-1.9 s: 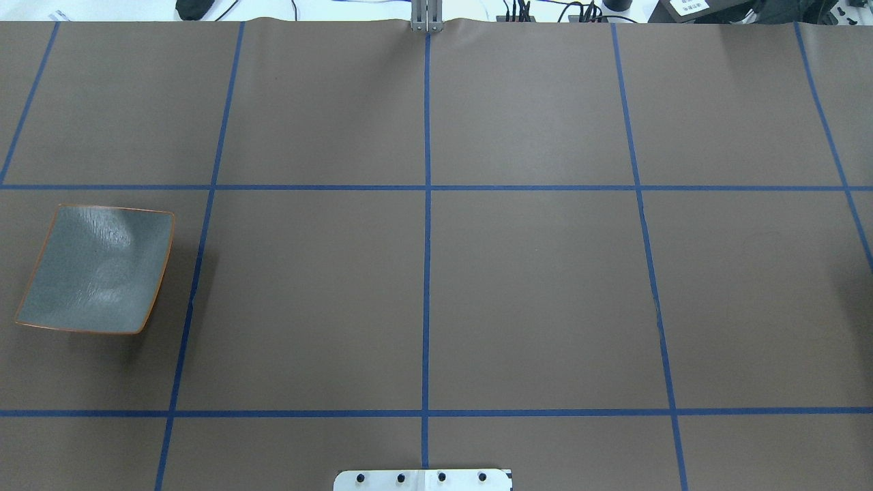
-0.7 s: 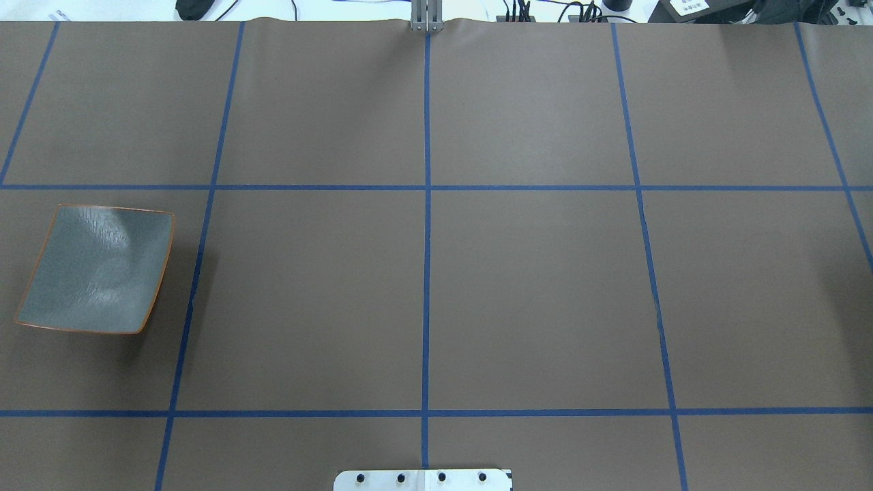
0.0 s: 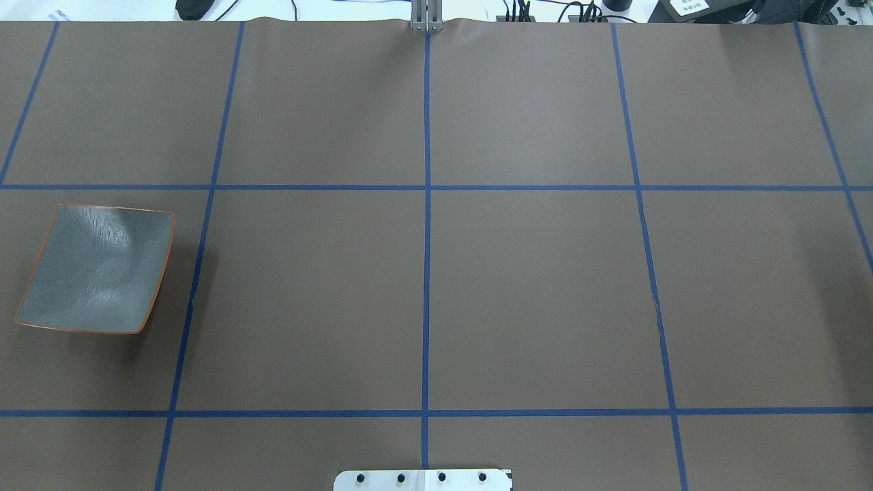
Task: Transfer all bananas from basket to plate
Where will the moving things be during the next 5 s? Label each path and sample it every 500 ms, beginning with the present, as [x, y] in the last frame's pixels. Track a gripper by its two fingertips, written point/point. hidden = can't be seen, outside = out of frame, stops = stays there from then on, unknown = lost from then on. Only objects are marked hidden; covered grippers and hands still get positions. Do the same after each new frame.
yellow banana: hidden [866, 48] [791, 49] [685, 67] [613, 92] [553, 119] [494, 146] stops
robot's left gripper: outside outside outside outside/[39, 61] [107, 70]/[145, 42] [211, 81]/[241, 35] [293, 103]/[321, 51] [389, 128]/[423, 73] [437, 134]/[476, 83] [462, 140]/[506, 90] [464, 147]/[508, 99]
robot's right gripper: outside outside [789, 97]/[818, 89] [671, 107]/[701, 100] [588, 171]/[618, 162] [543, 224]/[571, 211] [518, 221]/[545, 208] [515, 220]/[541, 206] [518, 217]/[544, 203] stops

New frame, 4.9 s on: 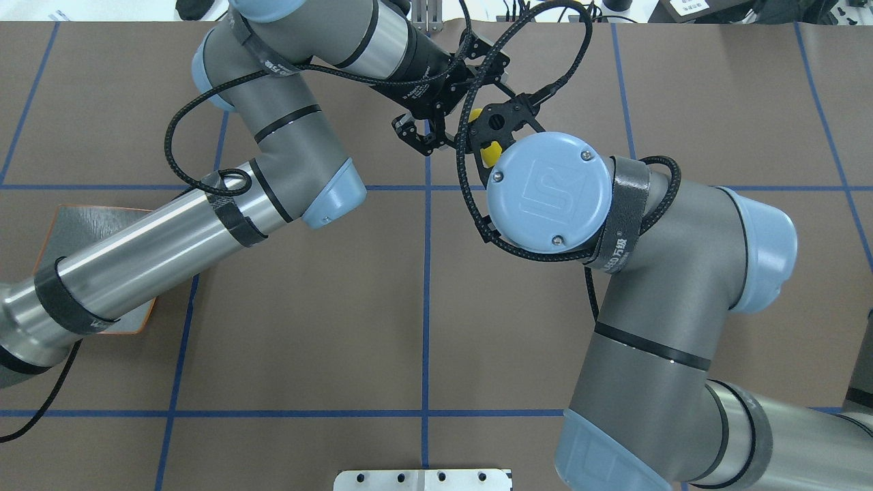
yellow banana: [488, 145] [488, 145] [490, 145] [491, 146] [493, 147] [494, 147] [476, 120] [420, 80] [336, 58] [252, 35] [169, 27]
robot's left gripper: [464, 146]/[508, 97] [467, 152]/[508, 110] [474, 153]/[507, 118] [482, 156]/[508, 129] [486, 158]/[507, 137] [485, 156]/[506, 135] [467, 131]/[487, 109] [383, 36]/[400, 11] [248, 16]/outside outside outside
robot's right gripper: [519, 215]/[546, 201] [520, 215]/[547, 201] [520, 215]/[546, 201] [520, 215]/[546, 201] [518, 216]/[553, 198] [505, 223]/[565, 192] [514, 232]/[576, 200] [538, 244]/[600, 211] [572, 199]/[633, 169] [601, 132]/[658, 115] [616, 116]/[673, 102]

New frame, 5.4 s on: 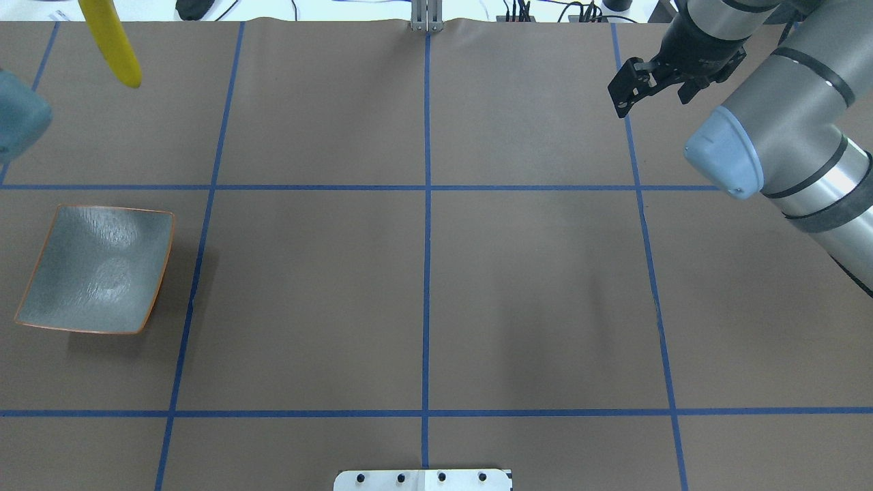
yellow banana: [109, 35] [87, 117] [74, 163] [115, 184] [88, 208] hidden hidden hidden [104, 269] stops
robot's left gripper: outside [74, 102]/[106, 107] [69, 136]/[101, 143] [102, 184]/[131, 193] [87, 199]/[116, 209] [86, 216]/[116, 228] [78, 215]/[138, 239] [82, 196]/[146, 220] [90, 145]/[162, 166] [108, 136]/[180, 153] [117, 135]/[188, 151]
robot's right gripper: [620, 114]/[678, 101] [625, 115]/[682, 102] [625, 115]/[683, 103] [625, 116]/[683, 104] [625, 116]/[683, 104] [626, 116]/[684, 104] [627, 117]/[685, 105] [628, 116]/[686, 104] [671, 98]/[730, 86] [800, 102]/[858, 84] outside

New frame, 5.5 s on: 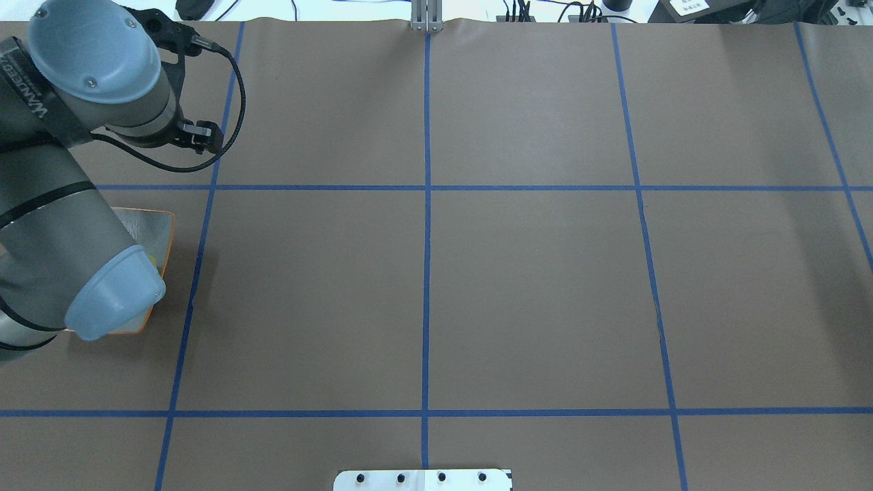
robot's left gripper: [129, 131]/[198, 147] [143, 126]/[211, 143] [158, 124]/[225, 141] [164, 126]/[231, 143] [165, 127]/[231, 144] [166, 128]/[232, 146] [169, 131]/[234, 148] stops

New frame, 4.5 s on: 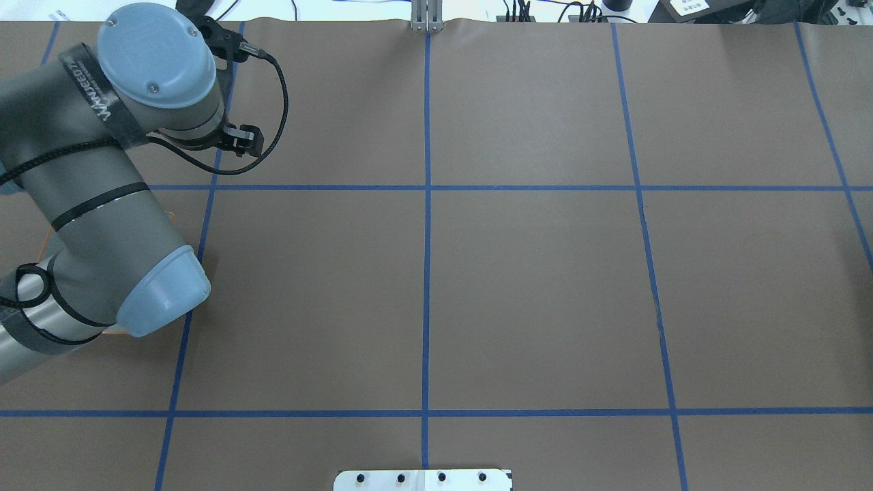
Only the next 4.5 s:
yellow banana: hidden hidden hidden hidden [821, 55] [724, 79] [611, 119] [559, 152] [509, 179] [472, 197]
robot's left gripper: [173, 133]/[238, 150] [172, 135]/[237, 152] [173, 137]/[236, 154] [176, 136]/[239, 153] [202, 137]/[263, 150] [262, 139]/[316, 129] [320, 133]/[360, 94] [347, 124]/[380, 74] [366, 124]/[396, 69] [372, 123]/[402, 66]
robot's right gripper: outside outside outside outside outside [699, 101]/[728, 97] [601, 153]/[630, 151] [556, 187]/[584, 185] [502, 216]/[530, 213] [468, 234]/[497, 230]

